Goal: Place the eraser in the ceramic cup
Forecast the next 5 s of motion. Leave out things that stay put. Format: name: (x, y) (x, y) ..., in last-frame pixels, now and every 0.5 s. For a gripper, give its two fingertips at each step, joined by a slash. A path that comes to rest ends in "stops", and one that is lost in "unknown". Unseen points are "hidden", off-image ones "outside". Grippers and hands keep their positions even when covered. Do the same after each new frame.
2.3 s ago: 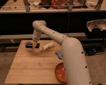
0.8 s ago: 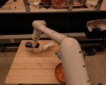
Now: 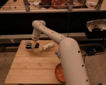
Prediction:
black striped eraser: (32, 46) (34, 50) (36, 53) (36, 53) (36, 53) (36, 53) (36, 53) (35, 52) (35, 52) (35, 52) (34, 52)
robot's right gripper: (32, 49)/(33, 43) (32, 47)/(33, 45) (33, 47)/(33, 45) (33, 51)/(34, 44) (33, 53)/(35, 45) (34, 52)/(35, 46) (34, 54)/(36, 46) (35, 54)/(36, 47) (35, 55)/(37, 49) (35, 56)/(37, 49) (35, 56)/(37, 49)

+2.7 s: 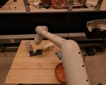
black striped eraser: (36, 53) (35, 53) (35, 52) (35, 52) (34, 52) (34, 52) (34, 51) (33, 51) (33, 51) (33, 51) (32, 50)
robot's right gripper: (34, 53)/(35, 46) (34, 54)/(36, 47) (35, 55)/(36, 48) (35, 55)/(37, 49) (35, 56)/(37, 49) (35, 56)/(37, 50) (35, 57)/(37, 50) (35, 57)/(36, 51) (35, 55)/(35, 53) (34, 53)/(34, 52) (33, 51)/(33, 50)

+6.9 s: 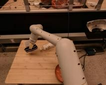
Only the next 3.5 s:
black striped eraser: (31, 48) (29, 47) (31, 44) (33, 40) (34, 39) (32, 39) (30, 40) (29, 41)
robot's right gripper: (30, 48)/(31, 48) (29, 46)/(29, 46) (29, 40)/(29, 40) (34, 38)/(34, 38) (35, 38)/(35, 38) (32, 39)/(32, 39) (29, 41)/(31, 37) (27, 43)/(30, 36)

